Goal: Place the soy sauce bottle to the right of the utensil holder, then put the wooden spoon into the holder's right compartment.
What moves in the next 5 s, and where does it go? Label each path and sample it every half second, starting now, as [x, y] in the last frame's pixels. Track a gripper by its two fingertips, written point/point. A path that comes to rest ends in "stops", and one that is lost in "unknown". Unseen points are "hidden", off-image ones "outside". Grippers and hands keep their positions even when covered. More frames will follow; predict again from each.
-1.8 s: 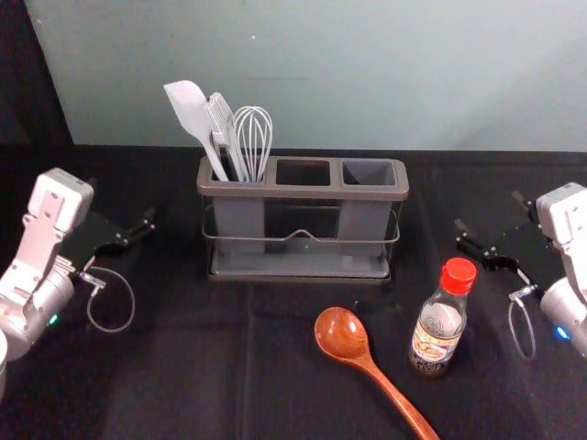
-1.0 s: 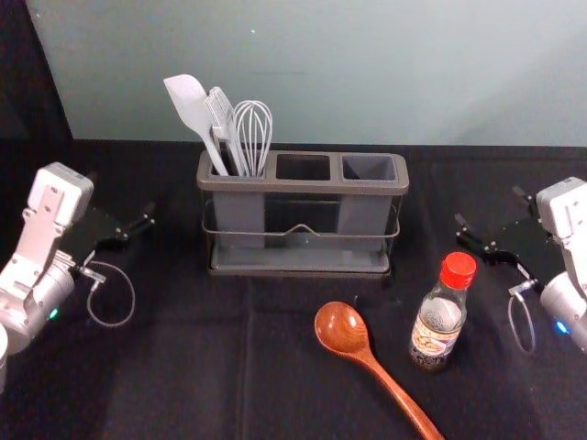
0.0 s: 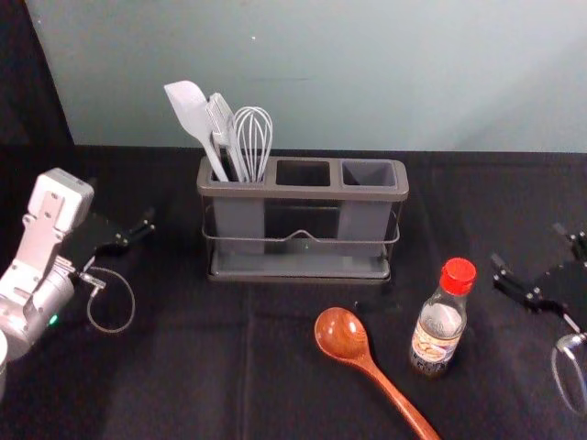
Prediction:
soy sauce bottle with red cap: [441, 319] [441, 319] [441, 319] [441, 319] [441, 319] [441, 319] [441, 319] [441, 319] [449, 294] [458, 263] [463, 232]
robot's right gripper: [494, 257]/[552, 227] [526, 280]/[585, 242] [505, 302]/[554, 255] [455, 296]/[500, 251] [423, 280]/[472, 243] [412, 277]/[461, 241] [413, 278]/[462, 241] [418, 276]/[458, 246] [430, 270]/[449, 256] [448, 225]/[467, 211] [451, 186]/[470, 173]

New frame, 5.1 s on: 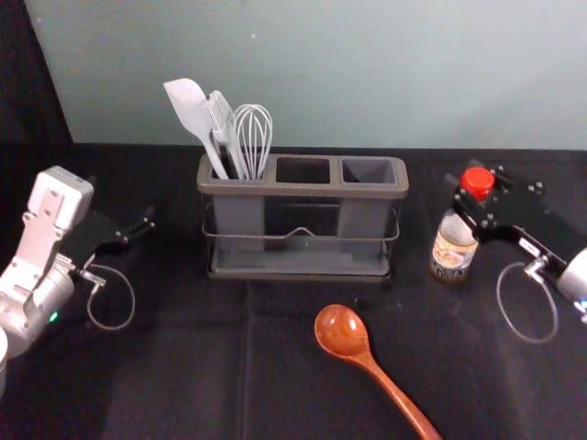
soy sauce bottle with red cap: [460, 226] [447, 219] [437, 214] [432, 215] [429, 217] [423, 219] stops
robot's right gripper: [447, 181]/[466, 169] [434, 174]/[453, 162] [426, 170]/[445, 159] [422, 171]/[441, 161] [420, 173]/[438, 162] [425, 151]/[461, 133] [425, 169]/[478, 139] [383, 263]/[429, 221] [342, 329]/[383, 285] [339, 332]/[380, 287] [338, 332]/[379, 288]

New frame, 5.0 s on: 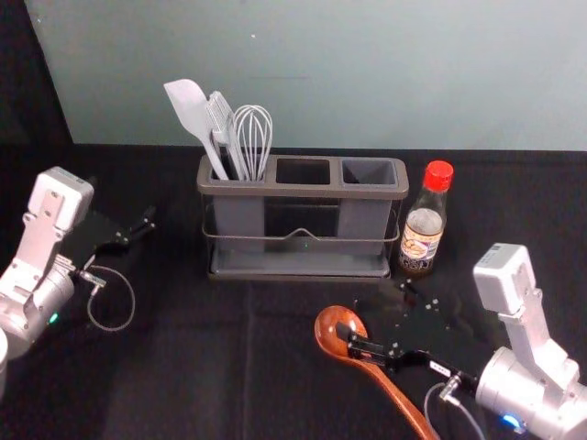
wooden spoon: [369, 366] [369, 366] [369, 366] [369, 366] [369, 366] [369, 366] [369, 366] [369, 366] [369, 366] [373, 365] [392, 359]
robot's right gripper: [338, 332]/[379, 288] [332, 350]/[376, 307] [333, 349]/[381, 310] [322, 356]/[368, 320] [316, 347]/[362, 313] [313, 347]/[360, 314] [313, 350]/[359, 316] [311, 351]/[357, 318] [311, 353]/[357, 319] [316, 351]/[354, 322] [333, 346]/[370, 312]

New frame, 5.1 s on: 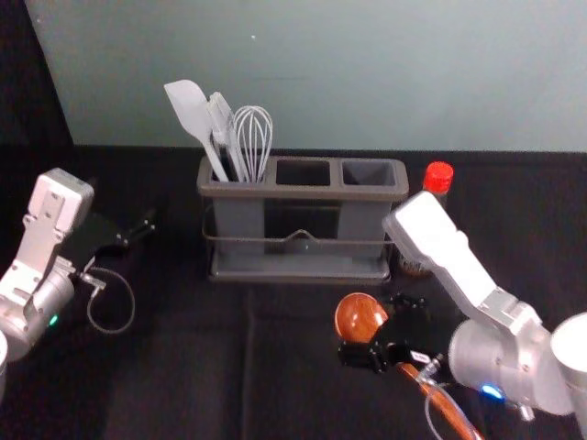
wooden spoon: [397, 357] [416, 322] [435, 289] [438, 288] [437, 273] [432, 206] [422, 141] [392, 86] [374, 80] [366, 105] [362, 132]
robot's right gripper: [338, 340]/[375, 304] [354, 296]/[395, 258] [384, 256]/[434, 216] [386, 258]/[436, 220] [388, 255]/[439, 216] [417, 182]/[476, 142] [377, 109]/[429, 68] [345, 42]/[396, 4] [327, 35]/[376, 1] [317, 68]/[364, 35] [322, 107]/[368, 75]

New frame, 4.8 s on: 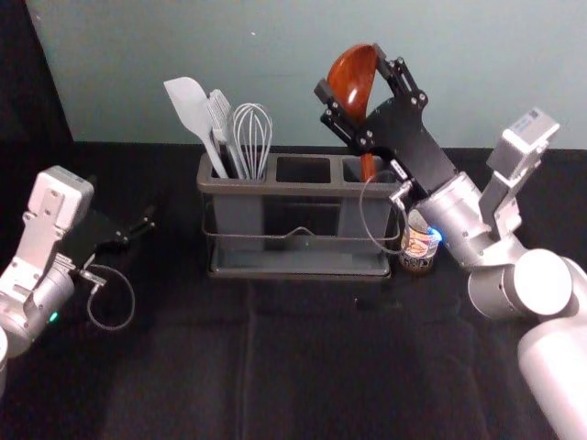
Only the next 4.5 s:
wooden spoon: [360, 121] [364, 147] [368, 174] [356, 172] stops
robot's right gripper: [320, 88]/[367, 55] [326, 126]/[371, 94] [332, 138]/[377, 107] [343, 119]/[400, 82] [381, 167]/[445, 128] [496, 146]/[572, 120] [484, 183]/[546, 156] [476, 184]/[536, 161] [458, 179]/[515, 156] [460, 179]/[517, 156]

